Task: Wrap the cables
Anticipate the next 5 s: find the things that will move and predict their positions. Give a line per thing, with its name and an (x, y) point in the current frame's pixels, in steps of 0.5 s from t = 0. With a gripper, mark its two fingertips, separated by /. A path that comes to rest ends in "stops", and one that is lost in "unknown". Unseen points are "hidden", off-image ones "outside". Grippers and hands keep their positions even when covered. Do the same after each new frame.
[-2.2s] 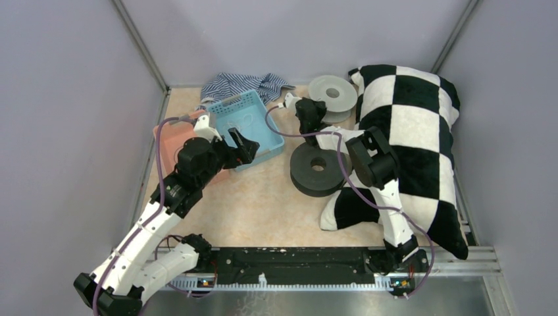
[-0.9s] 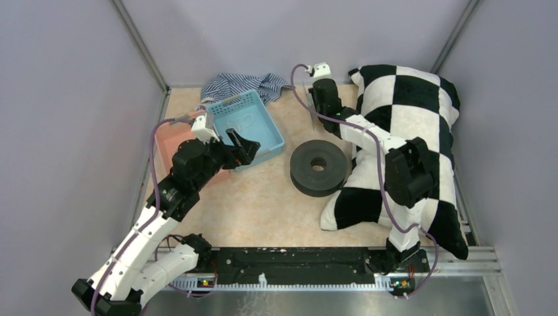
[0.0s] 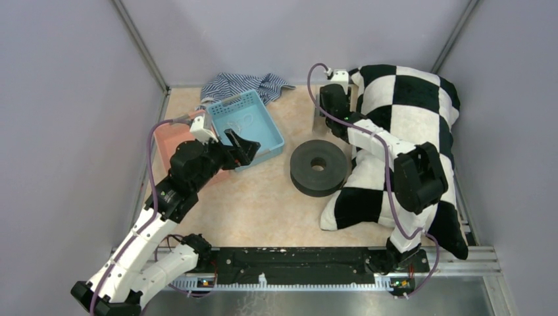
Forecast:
thin white cable: (243, 125) (243, 125) (243, 125) (243, 125) (243, 125) (241, 126) (242, 125) (245, 125) (246, 122) (243, 118) (241, 114)
robot's left gripper: (238, 147)/(258, 144) (243, 149)/(263, 146) (237, 116)/(261, 113) (226, 115)/(244, 111) (225, 121)/(236, 118) (229, 127)/(232, 125) (230, 102)/(230, 102) (231, 103)/(231, 103) (243, 109)/(243, 109) (247, 101)/(247, 101) (238, 101)/(238, 101)
robot's right gripper: (328, 104)/(340, 104) (330, 93)/(351, 94) (336, 83)/(362, 83) (335, 92)/(361, 89) (328, 101)/(352, 96) (327, 101)/(351, 97) (322, 97)/(346, 92) (302, 95)/(323, 86) (261, 109)/(275, 100) (254, 105)/(268, 101) (265, 80)/(283, 77)

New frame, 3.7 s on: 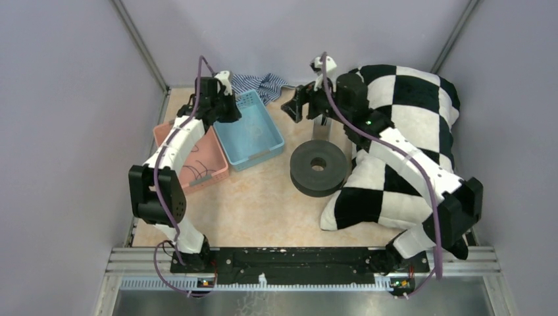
thin white cable: (247, 125) (245, 121) (242, 116) (240, 112) (238, 108) (236, 103) (234, 99) (231, 95) (229, 90) (227, 86) (225, 82)
robot's left gripper: (240, 116)/(240, 116) (245, 104)/(245, 104) (244, 101)/(244, 101) (236, 101)/(236, 101) (235, 100)/(235, 100) (238, 101)/(238, 101) (236, 103)/(236, 103) (223, 98)/(223, 98) (211, 64)/(211, 64) (209, 43)/(209, 43) (202, 36)/(202, 36)
robot's right gripper: (282, 106)/(299, 96) (250, 111)/(265, 103) (257, 100)/(272, 95) (279, 67)/(297, 65) (258, 106)/(278, 95) (246, 100)/(266, 92) (260, 84)/(282, 79) (307, 67)/(330, 66) (294, 74)/(316, 67) (281, 122)/(297, 112) (253, 152)/(267, 140)

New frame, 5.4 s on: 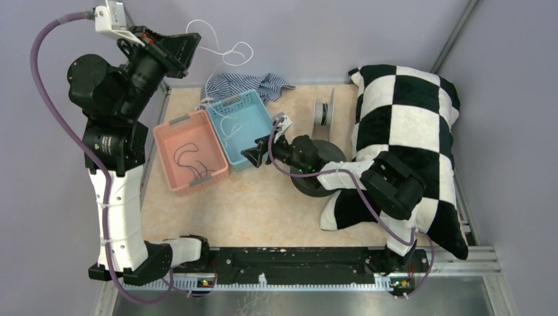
thin white cable: (223, 79) (226, 84) (229, 88) (231, 93) (234, 98) (237, 103) (239, 108) (242, 113) (245, 118) (247, 123) (250, 128)
robot's left gripper: (196, 33)/(196, 33) (193, 34)/(193, 34) (189, 35)/(189, 35) (189, 35)/(189, 35) (189, 36)/(189, 36) (189, 35)/(189, 35) (188, 36)/(188, 36) (187, 37)/(187, 37) (191, 41)/(191, 41) (234, 80)/(234, 80) (226, 113)/(244, 105)
robot's right gripper: (241, 151)/(254, 141) (230, 149)/(240, 139) (223, 150)/(232, 141) (225, 157)/(233, 148) (224, 161)/(232, 152) (224, 163)/(231, 152) (221, 149)/(222, 147) (218, 151)/(221, 147) (237, 158)/(237, 158) (269, 153)/(269, 153) (280, 129)/(280, 129)

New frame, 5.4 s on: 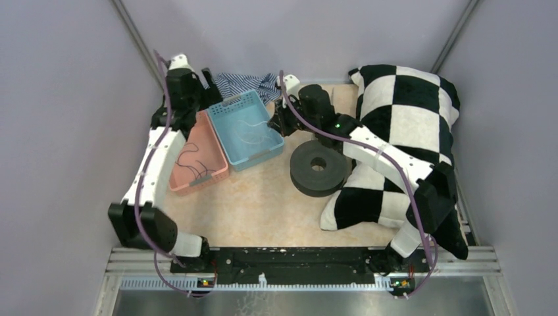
thin white cable: (252, 132) (258, 131) (265, 129) (271, 128) (278, 127) (284, 125) (290, 124) (297, 123) (303, 121) (310, 120) (316, 119)
robot's left gripper: (194, 100)/(218, 91) (228, 123)/(240, 114) (250, 124)/(253, 107) (261, 125)/(263, 109) (263, 120)/(266, 104) (277, 93)/(284, 79) (310, 104)/(324, 102) (313, 96)/(329, 100) (308, 100)/(323, 104) (310, 106)/(320, 109) (311, 106)/(320, 109)
robot's right gripper: (268, 123)/(269, 123) (266, 116)/(266, 115) (267, 120)/(268, 120) (270, 116)/(270, 116) (291, 112)/(291, 112) (331, 109)/(331, 109) (342, 115)/(342, 115) (342, 118)/(342, 118) (340, 116)/(340, 116) (335, 107)/(335, 107) (334, 99)/(335, 99)

